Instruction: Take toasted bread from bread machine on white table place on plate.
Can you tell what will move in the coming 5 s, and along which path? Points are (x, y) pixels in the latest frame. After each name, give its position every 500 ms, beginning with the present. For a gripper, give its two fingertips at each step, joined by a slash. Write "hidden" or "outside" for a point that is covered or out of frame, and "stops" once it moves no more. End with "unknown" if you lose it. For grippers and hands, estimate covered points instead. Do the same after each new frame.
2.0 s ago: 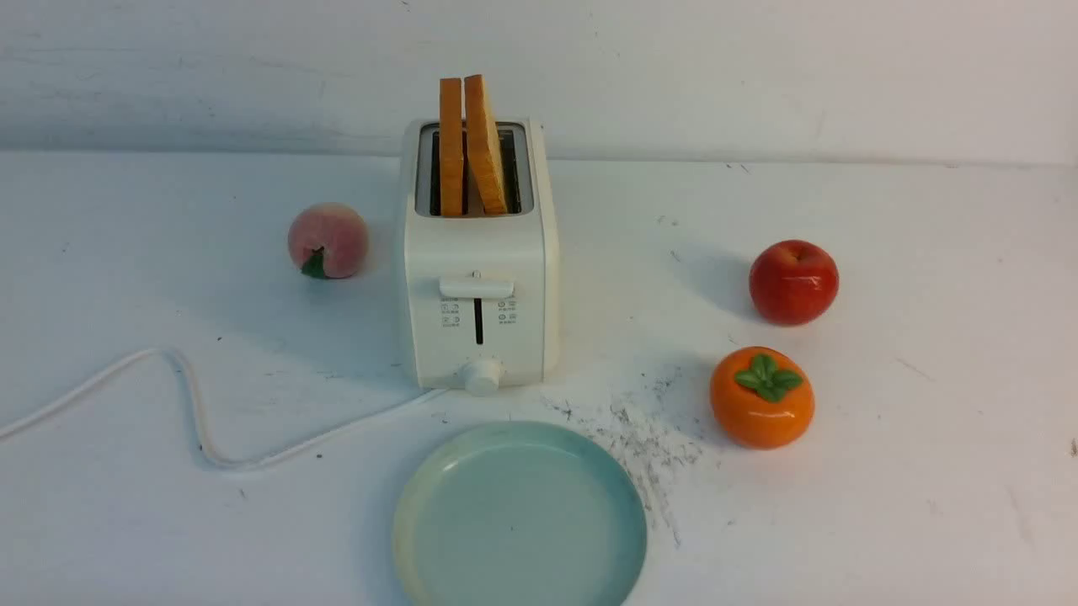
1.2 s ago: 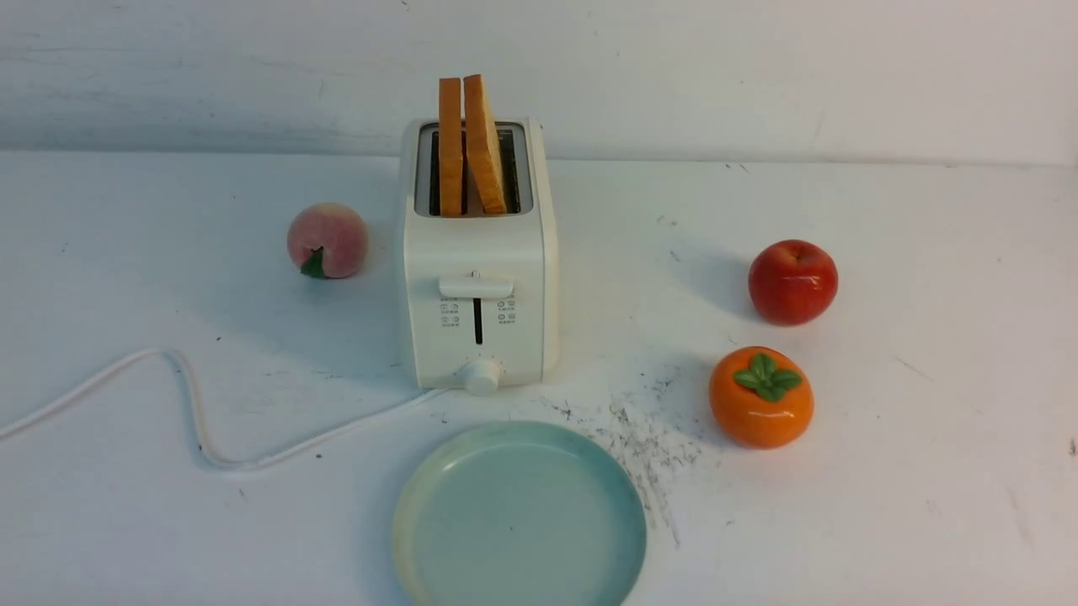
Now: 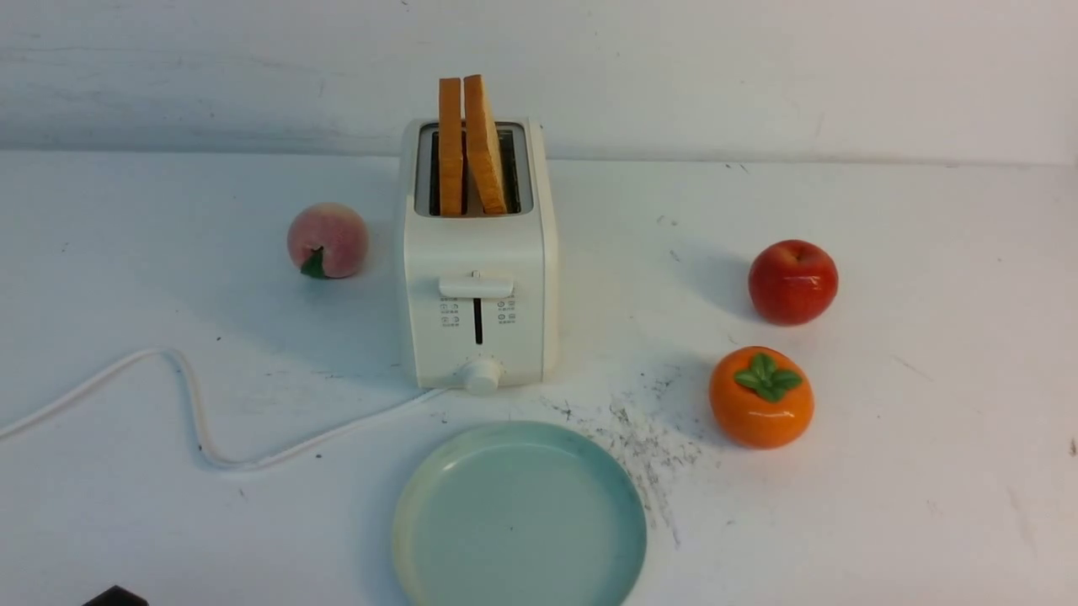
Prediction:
toasted bread slice: (450, 151) (450, 151) (450, 151) (450, 151) (450, 151) (447, 150) (440, 150) (428, 100) (422, 109) (487, 372) (521, 465)
robot's left gripper: outside/(126, 604) outside (388, 437)/(388, 437) (412, 211)/(412, 211) (427, 204)/(463, 188) (420, 193)/(471, 188) (429, 164)/(468, 161) (427, 87)/(442, 85) outside (410, 485)/(425, 478) (496, 484)/(507, 477)

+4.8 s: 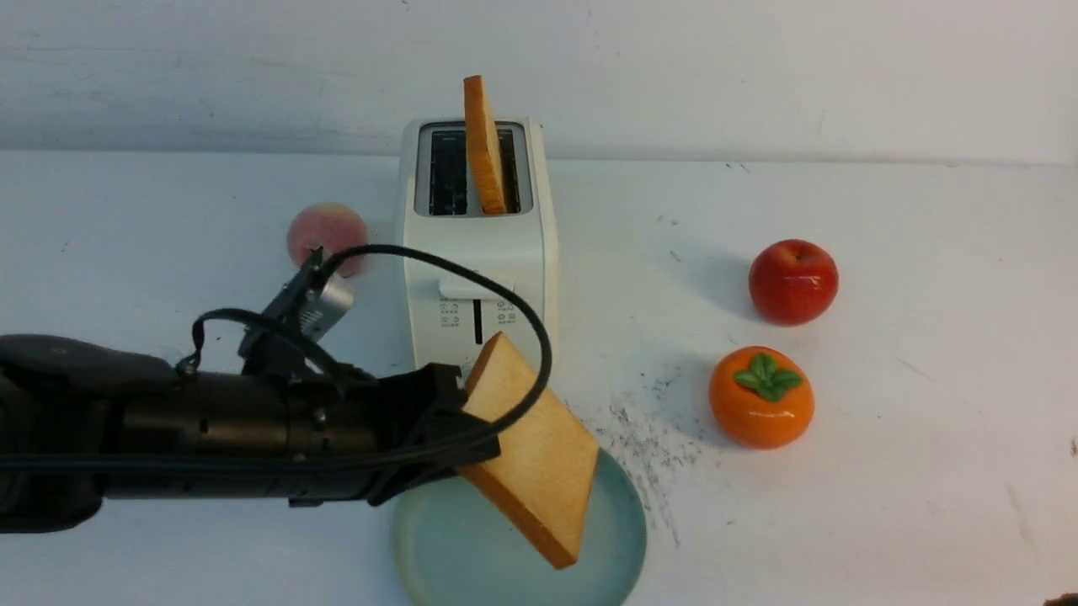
toasted bread slice: (524, 449) (517, 489) (513, 506) (512, 507) (512, 507) (512, 507) (512, 507) (512, 507) (512, 507) (512, 507) (504, 511)
toasted bread slice: (485, 150) (485, 150) (485, 150) (485, 150) (485, 150) (485, 150) (493, 148) (539, 117) (669, 92) (627, 411) (578, 531)
robot's left gripper: (477, 450)/(488, 442) (472, 513)/(497, 498) (414, 478)/(472, 465) (399, 427)/(413, 421) (163, 362)/(163, 362) (62, 403)/(62, 403) (91, 389)/(91, 389) (99, 385)/(99, 385) (105, 393)/(105, 393) (114, 396)/(114, 396) (115, 396)/(116, 396)
robot's right gripper: outside outside outside (934, 576)/(942, 573) (683, 305)/(685, 304) (459, 155)/(508, 136) (478, 152)/(534, 137) (503, 101)/(514, 100) outside (812, 432)/(825, 430) (514, 439)/(522, 436)

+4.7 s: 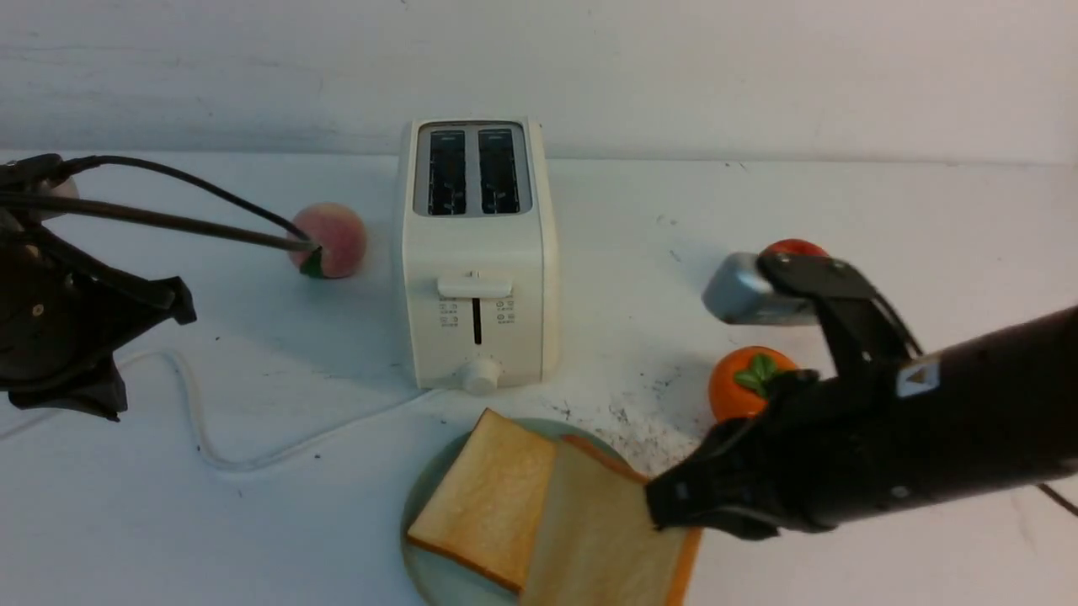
toasted bread slice: (512, 507) (498, 514) (485, 522) stops
toasted bread slice: (610, 539) (557, 526) (504, 514) (501, 515) (511, 519) stops
pale green plate: (527, 520) (513, 525) (500, 531) (494, 532) stops
robot's left gripper: (114, 396)/(115, 396) (116, 396)/(116, 396) (115, 396)/(118, 396) (115, 396)/(118, 395) (117, 395)/(123, 393) (117, 395)/(123, 393) (114, 399)/(122, 397) (99, 400)/(109, 397) (81, 404)/(94, 401) (44, 412)/(58, 409) outside
robot's right gripper: (672, 506)/(682, 503) (497, 426)/(505, 424) (542, 442)/(550, 440) (547, 452)/(562, 449) (532, 453)/(593, 440) (754, 291)/(772, 285) outside outside outside outside outside

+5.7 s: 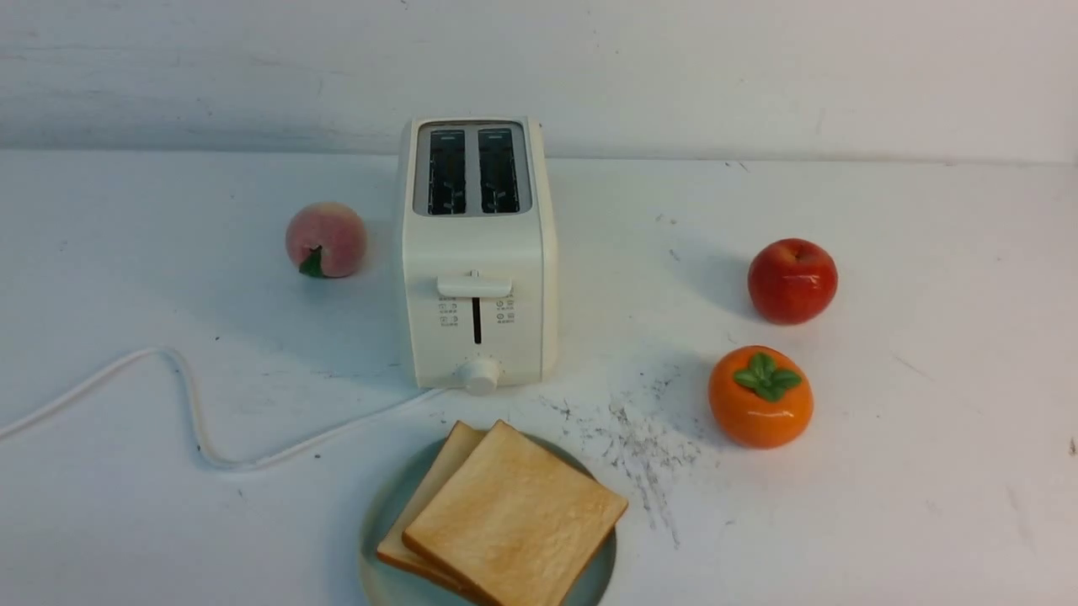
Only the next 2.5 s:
robot's left gripper: outside (1, 600)/(1, 600) outside stops

